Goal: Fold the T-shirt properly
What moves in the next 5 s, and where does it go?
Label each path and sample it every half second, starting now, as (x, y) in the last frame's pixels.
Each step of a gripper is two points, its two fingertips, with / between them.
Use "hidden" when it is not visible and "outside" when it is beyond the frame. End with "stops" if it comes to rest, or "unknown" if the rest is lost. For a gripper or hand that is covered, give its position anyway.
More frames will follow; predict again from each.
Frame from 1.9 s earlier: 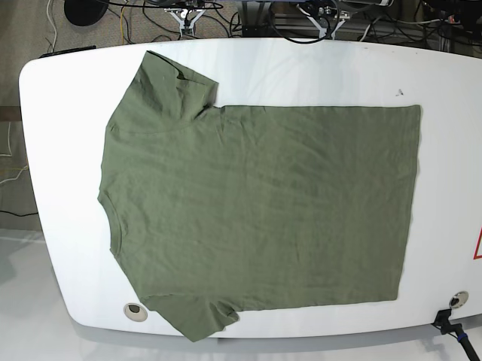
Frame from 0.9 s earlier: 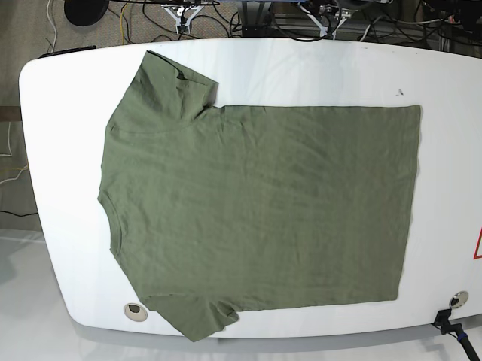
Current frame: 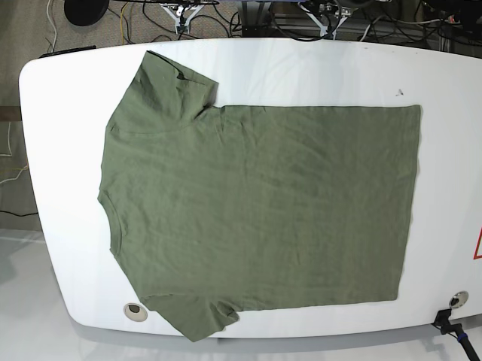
robot's left gripper: (321, 15)/(321, 15) (321, 15)/(321, 15) (323, 19)/(323, 19) (323, 15)/(323, 15) (322, 15)/(321, 15) (322, 14)/(322, 14) (323, 11)/(323, 11) (325, 5)/(325, 5) outside outside outside
robot's right gripper: (189, 5)/(189, 5) (189, 2)/(189, 2) (189, 2)/(189, 2) (179, 1)/(179, 1) (180, 5)/(179, 5) (179, 5)/(179, 5) (178, 4)/(178, 4) (177, 1)/(177, 1) outside outside outside

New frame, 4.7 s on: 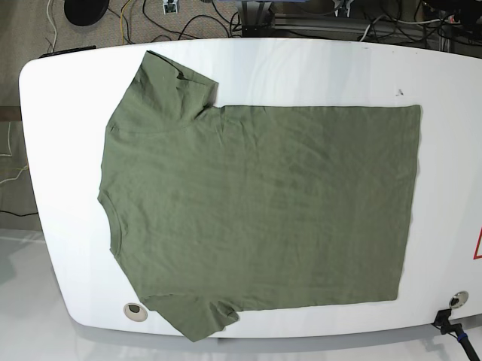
robot's left gripper: outside outside outside (374, 8)/(374, 8) (385, 50)/(385, 50) (397, 59)/(393, 59) (413, 88)/(397, 87) (420, 120)/(400, 119) (418, 133)/(398, 130) (433, 134)/(410, 133) (461, 127)/(439, 130)
robot's right gripper: outside (179, 1)/(179, 1) outside outside (84, 28)/(83, 28) (82, 77)/(82, 77) (77, 88)/(73, 87) (83, 111)/(72, 106) (74, 135)/(63, 132) (101, 150)/(88, 148) (113, 137)/(100, 135)

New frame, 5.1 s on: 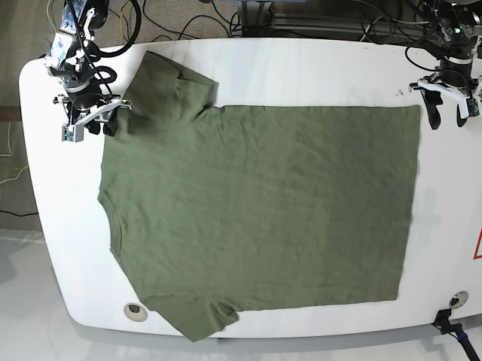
robot's left gripper: (461, 128)/(439, 130) (462, 128)/(440, 130) (462, 127)/(439, 130) (461, 128)/(438, 130) (457, 125)/(435, 128) (451, 120)/(430, 123) (452, 94)/(435, 100) (449, 112)/(434, 118) (438, 108)/(423, 116) (435, 117)/(421, 126) (422, 122)/(422, 122)
robot's right gripper: (113, 137)/(100, 135) (124, 132)/(113, 129) (125, 131)/(115, 127) (140, 128)/(129, 126) (139, 127)/(139, 127) stops

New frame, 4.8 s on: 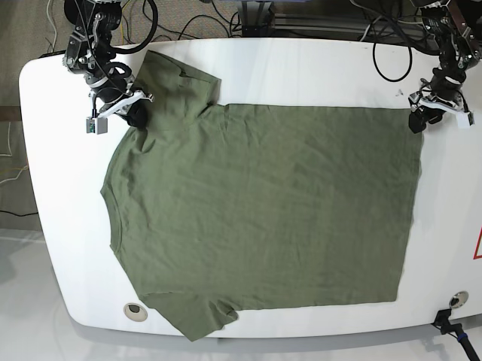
olive green T-shirt: (255, 199) (247, 183) (232, 164) stops
robot's left gripper: (431, 121)/(417, 129) (422, 108)/(422, 108) (439, 102)/(439, 102) (437, 99)/(437, 99) (438, 98)/(418, 100) (422, 72)/(402, 73) (402, 62)/(382, 63) (412, 63)/(393, 67) (395, 73)/(376, 76) (394, 86)/(376, 88) (381, 88)/(380, 88)
robot's right gripper: (141, 125)/(140, 125) (124, 107)/(123, 106) (108, 92)/(107, 92) (113, 97)/(112, 97) (113, 98)/(112, 98) (113, 101)/(112, 101) stops

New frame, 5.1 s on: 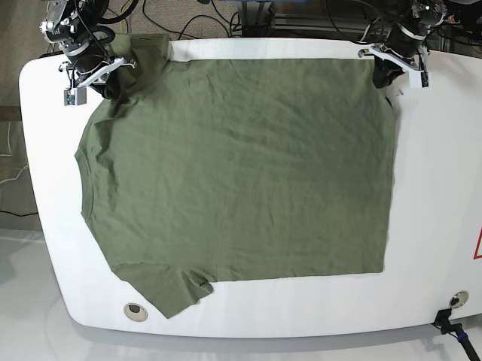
olive green T-shirt: (232, 164) (239, 159) (233, 183) (239, 213) (236, 218) (233, 220) (232, 220) (236, 220) stops
robot's left gripper: (382, 87)/(382, 87) (395, 91)/(395, 91) (405, 151)/(405, 151) (425, 197)/(425, 197) (414, 203)/(413, 203) (406, 215)/(406, 216) (396, 219)/(395, 219) (408, 217)/(399, 219) (449, 207)/(421, 212) (449, 193)/(418, 194) (450, 186)/(419, 187)
robot's right gripper: (117, 99)/(116, 99) (128, 96)/(127, 96) (114, 138)/(113, 138) (99, 171)/(98, 171) (96, 192)/(95, 192) (103, 206)/(103, 206) (108, 207)/(107, 206) (114, 208)/(95, 204) (102, 182)/(74, 183) (98, 170)/(72, 170) (105, 162)/(82, 158)

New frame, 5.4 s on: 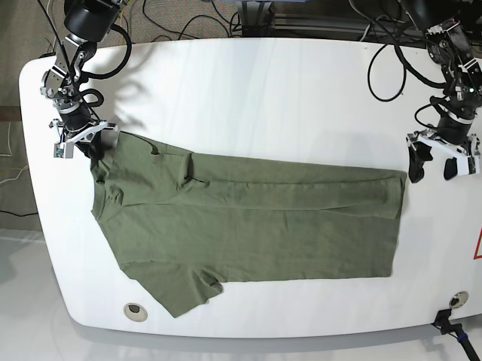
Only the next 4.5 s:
olive green T-shirt: (239, 220) (239, 220) (239, 220) (240, 209) (243, 180) (246, 152) (247, 135) stops
robot's left gripper: (448, 182)/(418, 184) (434, 179)/(409, 185) (412, 186)/(388, 191) (398, 186)/(397, 186) (397, 156)/(395, 156) (402, 102)/(400, 102) (407, 79)/(405, 79) (414, 81)/(397, 77) (440, 94)/(412, 87) (438, 112)/(409, 106)
robot's right gripper: (95, 160)/(93, 159) (98, 160)/(96, 159) (100, 160)/(97, 160) (100, 160)/(98, 160) (100, 141)/(98, 141) (106, 96)/(103, 96) (110, 69)/(107, 69) (113, 69)/(103, 69) (119, 74)/(94, 77) (102, 107)/(76, 112)

